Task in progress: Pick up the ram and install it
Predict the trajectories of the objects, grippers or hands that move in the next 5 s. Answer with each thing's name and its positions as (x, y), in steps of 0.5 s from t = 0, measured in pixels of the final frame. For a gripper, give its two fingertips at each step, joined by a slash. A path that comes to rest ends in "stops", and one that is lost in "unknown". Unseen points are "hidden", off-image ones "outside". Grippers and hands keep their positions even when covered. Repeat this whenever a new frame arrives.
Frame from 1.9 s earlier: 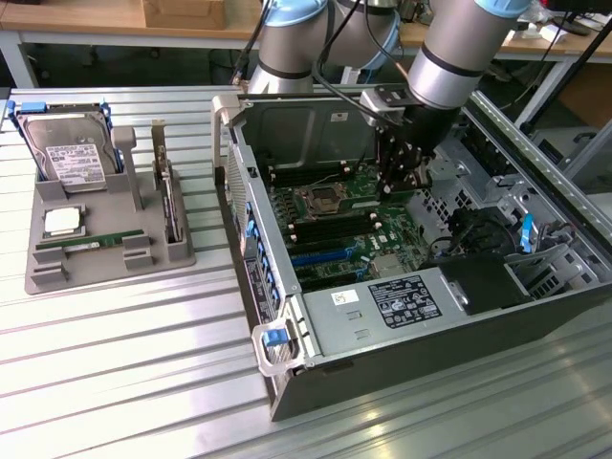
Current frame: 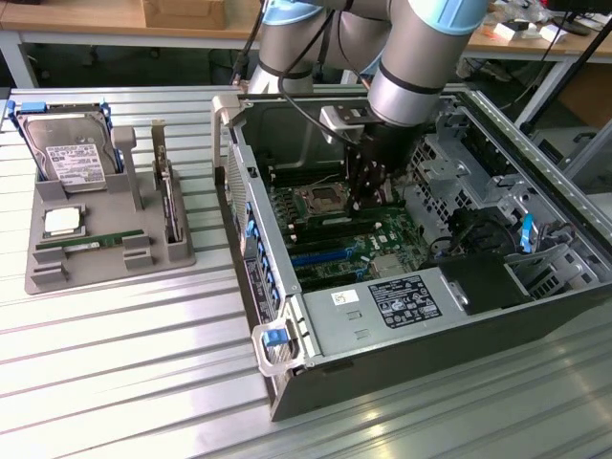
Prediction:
green RAM stick: (342, 218) (340, 220) (337, 222) (336, 224) stops

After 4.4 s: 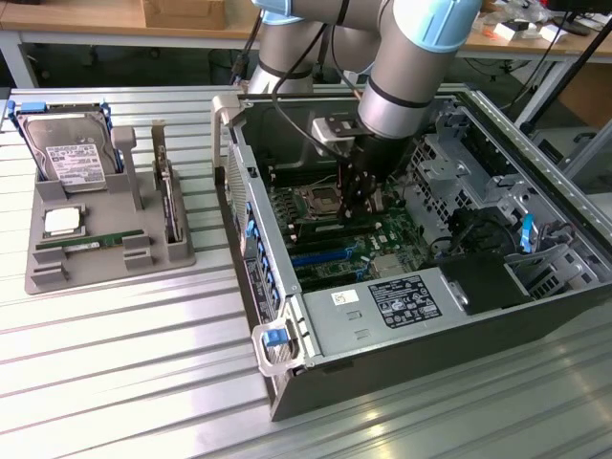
gripper: (344, 220)/(345, 221) (344, 221)/(344, 222) (344, 221)/(344, 222) (343, 218)/(345, 223) (351, 214)/(351, 214) (373, 211)/(373, 211) (390, 208)/(391, 209) (398, 196)/(398, 196) (398, 196)/(398, 196) (390, 198)/(390, 198) (384, 204)/(384, 204)

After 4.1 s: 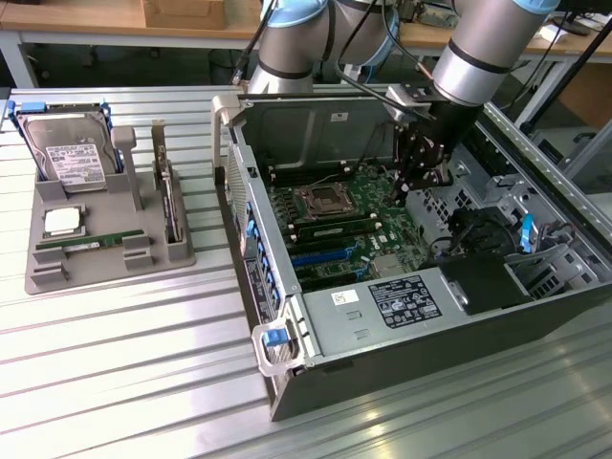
gripper: (398, 196)/(398, 196) (388, 199)/(389, 199) (383, 206)/(383, 206) (378, 213)/(379, 213) (377, 217)/(377, 217) (379, 210)/(379, 210) (364, 212)/(364, 212) (339, 216)/(340, 216) (324, 218)/(324, 218) (311, 226)/(311, 226) (310, 229)/(310, 229)

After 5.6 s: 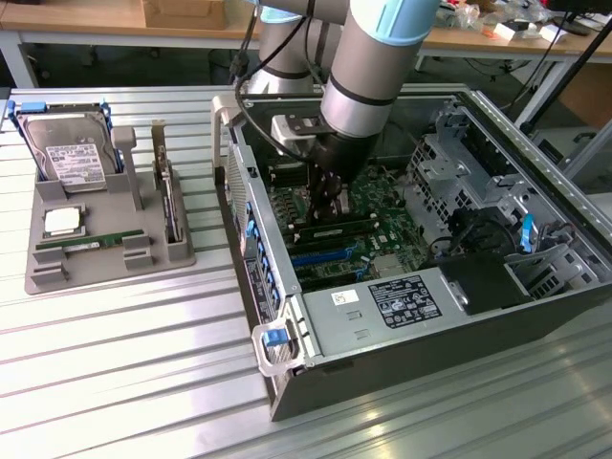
gripper: (314, 221)/(314, 221) (331, 219)/(331, 219) (349, 216)/(349, 216) (363, 214)/(364, 214) (380, 211)/(380, 211) (400, 202)/(400, 202) (405, 193)/(405, 193) stops

